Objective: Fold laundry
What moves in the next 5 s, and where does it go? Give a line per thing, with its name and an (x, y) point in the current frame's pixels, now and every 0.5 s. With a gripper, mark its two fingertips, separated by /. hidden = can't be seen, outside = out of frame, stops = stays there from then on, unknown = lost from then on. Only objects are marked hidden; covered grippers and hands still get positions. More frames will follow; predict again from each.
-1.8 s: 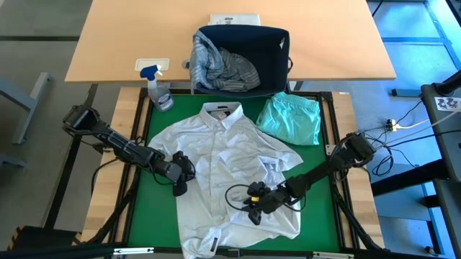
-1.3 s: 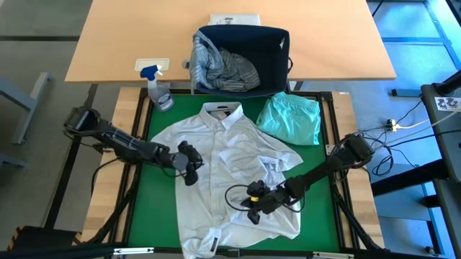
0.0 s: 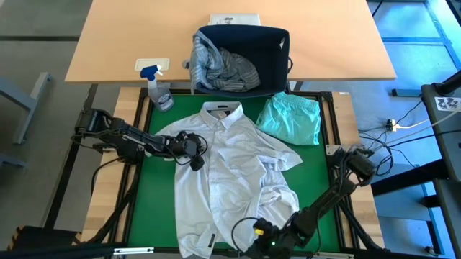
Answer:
robot's right gripper: (247, 250)/(247, 250) (263, 227)/(264, 225) (262, 197)/(263, 188) (263, 193)/(262, 186) (263, 197)/(263, 196) (280, 229)/(280, 228) (268, 200)/(269, 191) (265, 193)/(265, 186) (273, 204)/(273, 204) (284, 236)/(284, 235) (285, 231)/(288, 223)

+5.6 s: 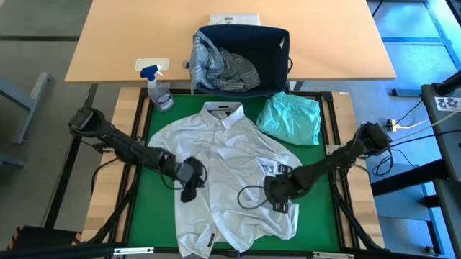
robot's left gripper: (204, 185)/(204, 188) (190, 200)/(190, 202) (197, 181)/(198, 184) (186, 142)/(188, 144) (181, 144)/(182, 147) (198, 132)/(199, 134) (202, 129)/(203, 132) (203, 150)/(204, 153) (192, 187)/(194, 189) (172, 163)/(173, 166) (177, 141)/(177, 144)
robot's right gripper: (274, 195)/(275, 187) (292, 196)/(292, 190) (288, 177)/(288, 170) (274, 153)/(276, 148) (285, 135)/(288, 130) (285, 148)/(288, 144) (294, 160)/(302, 155) (262, 151)/(266, 142) (254, 155)/(254, 144) (264, 165)/(266, 154) (257, 180)/(260, 170)

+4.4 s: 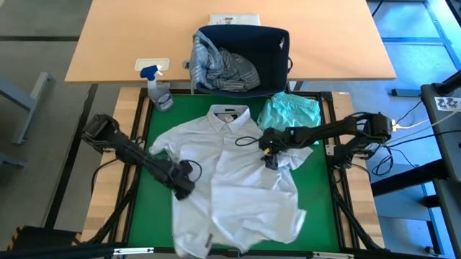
white button-up shirt: (229, 180) (224, 175) (224, 175) (220, 176) (212, 177) (206, 176) stops
robot's left gripper: (177, 176)/(178, 179) (177, 143)/(177, 146) (204, 172)/(205, 175) (202, 213)/(203, 215) (154, 231)/(155, 235) (182, 231)/(183, 234) (181, 247)/(183, 249) (181, 241)/(183, 244) (194, 237)/(196, 242) (194, 234)/(195, 241) (192, 214)/(192, 215)
robot's right gripper: (262, 161)/(263, 151) (258, 178)/(261, 168) (255, 164)/(255, 153) (253, 153)/(255, 142) (261, 156)/(262, 145) (249, 148)/(250, 137) (246, 153)/(247, 142) stops

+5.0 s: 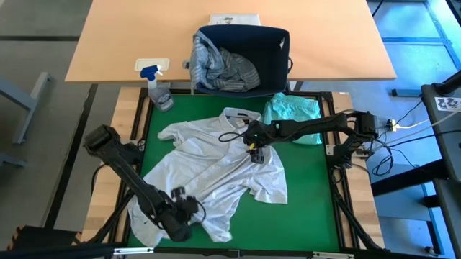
white button-up shirt: (205, 176) (205, 175) (205, 176) (205, 176) (205, 177) (202, 179) (201, 179) (202, 179) (202, 179) (206, 184) (210, 190)
robot's left gripper: (192, 214)/(192, 215) (191, 206)/(192, 211) (199, 241)/(200, 248) (207, 233)/(211, 238) (205, 233)/(208, 237) outside outside (157, 242)/(157, 243) (155, 229)/(155, 230) (160, 198)/(161, 201) (165, 189)/(166, 190)
robot's right gripper: (246, 152)/(247, 141) (246, 152)/(247, 141) (246, 152)/(247, 141) (246, 152)/(247, 141) (246, 152)/(247, 141) (250, 147)/(251, 136) (251, 150)/(251, 139) (245, 153)/(245, 143) (247, 157)/(247, 147) (256, 173)/(257, 162) (264, 191)/(267, 181)

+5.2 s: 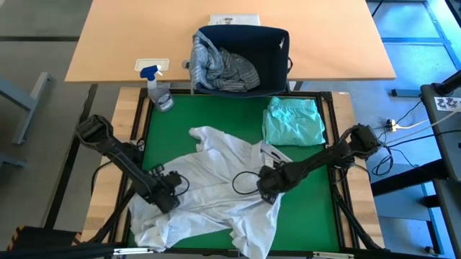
white button-up shirt: (212, 193) (226, 183) (231, 182) (232, 183) (232, 183) (231, 184) (227, 190) (223, 193) stops
robot's left gripper: (172, 184)/(173, 185) (181, 164)/(181, 165) (187, 173)/(188, 174) (181, 200)/(185, 205) (173, 228)/(176, 232) (180, 216)/(183, 220) (142, 235)/(143, 240) (149, 236)/(150, 240) (169, 226)/(172, 231) (179, 227)/(183, 231) (177, 221)/(180, 224)
robot's right gripper: (271, 191)/(277, 181) (294, 181)/(301, 172) (292, 176)/(299, 166) (275, 174)/(280, 163) (278, 174)/(283, 162) (277, 172)/(282, 160) (291, 173)/(295, 162) (286, 174)/(290, 164) (282, 176)/(287, 165) stops

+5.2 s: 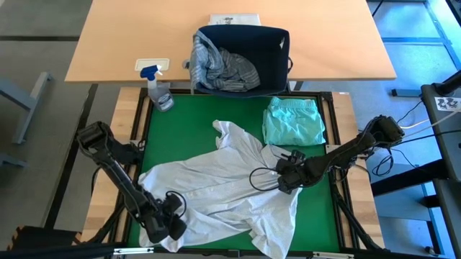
robot's left gripper: (179, 222)/(180, 223) (141, 232)/(141, 233) (141, 226)/(142, 230) (168, 215)/(170, 221) (186, 202)/(189, 207) (199, 201)/(200, 208) (222, 217)/(220, 225) (232, 230)/(229, 237) (234, 226)/(234, 227) (235, 226)/(235, 226) (232, 229)/(232, 229)
robot's right gripper: (280, 175)/(284, 164) (282, 174)/(287, 163) (281, 176)/(285, 166) (285, 185)/(285, 172) (293, 222)/(286, 208) (281, 242)/(273, 229) (274, 242)/(268, 227) (272, 240)/(268, 226) (269, 249)/(264, 235) (263, 252)/(258, 243) (259, 245)/(259, 244)

